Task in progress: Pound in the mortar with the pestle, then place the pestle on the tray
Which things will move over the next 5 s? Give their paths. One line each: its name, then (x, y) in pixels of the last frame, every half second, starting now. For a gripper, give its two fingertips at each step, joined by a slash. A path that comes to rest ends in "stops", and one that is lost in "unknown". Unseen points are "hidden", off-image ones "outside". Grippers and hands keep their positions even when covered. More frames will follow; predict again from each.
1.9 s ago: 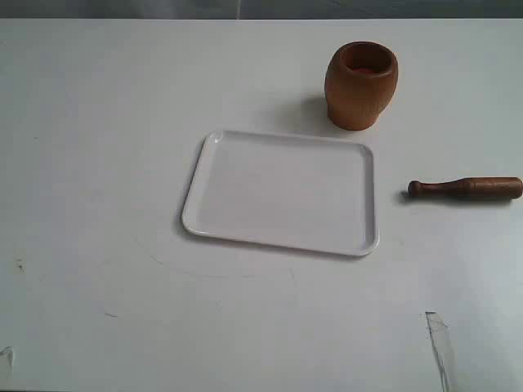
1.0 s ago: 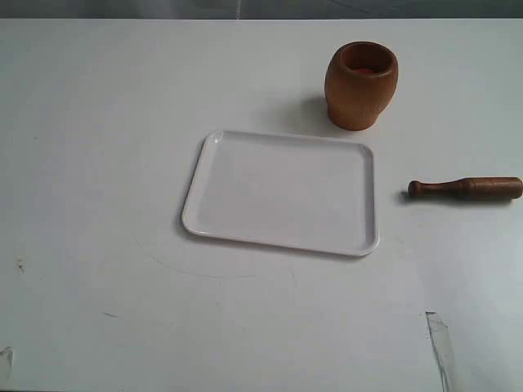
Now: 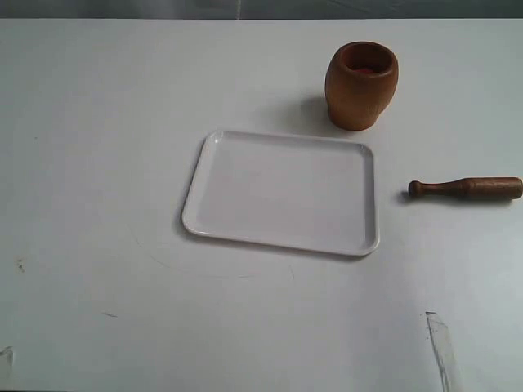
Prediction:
wooden pestle: (467, 189) (467, 189) (467, 189) (467, 189) (467, 189) (469, 134) (441, 33) (435, 14) (357, 13) (377, 36) (377, 36)
robot's right gripper: outside (469, 159)/(469, 159) (441, 205)/(445, 173) (435, 203)/(438, 171) (435, 198)/(436, 186) (432, 148)/(438, 136) outside outside outside (367, 23)/(382, 20) outside

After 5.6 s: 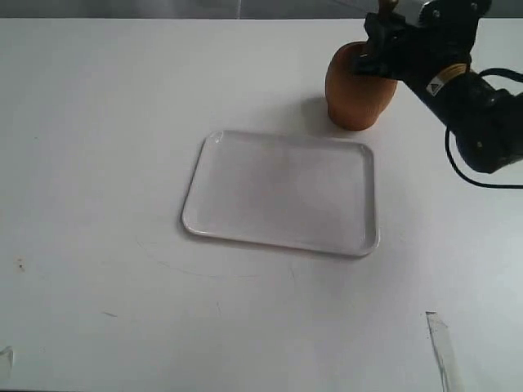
wooden pestle: (378, 36) hidden (375, 36) (375, 29) (370, 38) hidden (308, 99) (304, 169) (303, 186) (300, 192) (297, 197)
robot's right gripper: (368, 25)/(382, 22) outside outside outside (356, 16)/(371, 11) outside (277, 88)/(288, 76) (273, 168)/(282, 158) (261, 171)/(279, 148) (274, 6)/(274, 5) (416, 68)/(416, 68)

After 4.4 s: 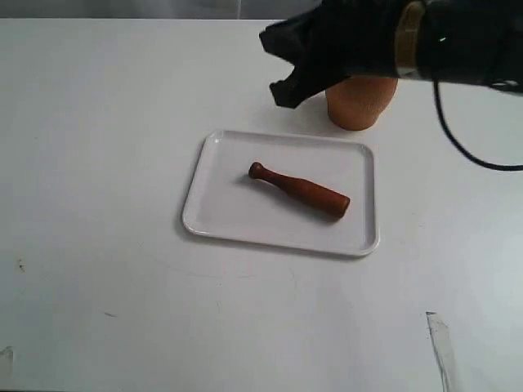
robot's right gripper: (265, 29)/(267, 27) (392, 44)/(392, 44) (435, 130)/(435, 130) (512, 100)/(512, 100) outside outside outside outside outside stops

